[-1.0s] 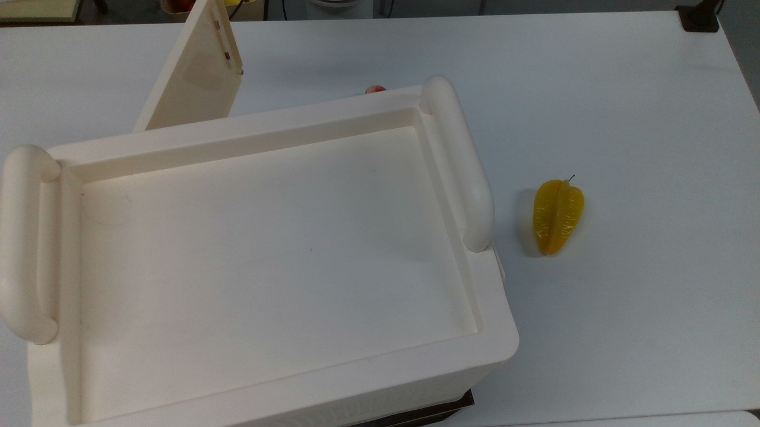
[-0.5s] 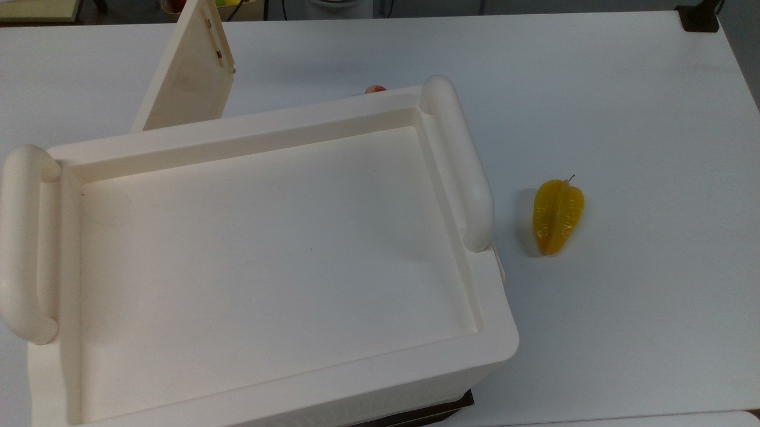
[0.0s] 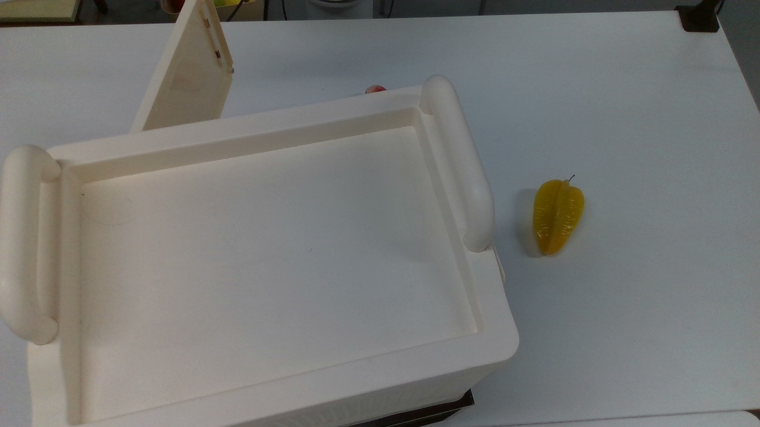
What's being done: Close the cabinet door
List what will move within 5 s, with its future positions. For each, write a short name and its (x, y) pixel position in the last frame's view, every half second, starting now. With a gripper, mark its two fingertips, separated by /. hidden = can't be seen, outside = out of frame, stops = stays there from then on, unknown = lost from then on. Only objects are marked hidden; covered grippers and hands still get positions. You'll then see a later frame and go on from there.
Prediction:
white cabinet door: (192, 103) (191, 102) (190, 102) (194, 103) (220, 111) (248, 125) hidden hidden hidden hidden hidden
black robot gripper: outside outside (173, 19)/(179, 20) (181, 42)/(187, 43) (210, 69)/(216, 69) (255, 89)/(261, 89) (313, 142)/(319, 142) (336, 168)/(342, 168) (328, 159)/(334, 159) (273, 95)/(285, 95) (220, 50)/(260, 60)

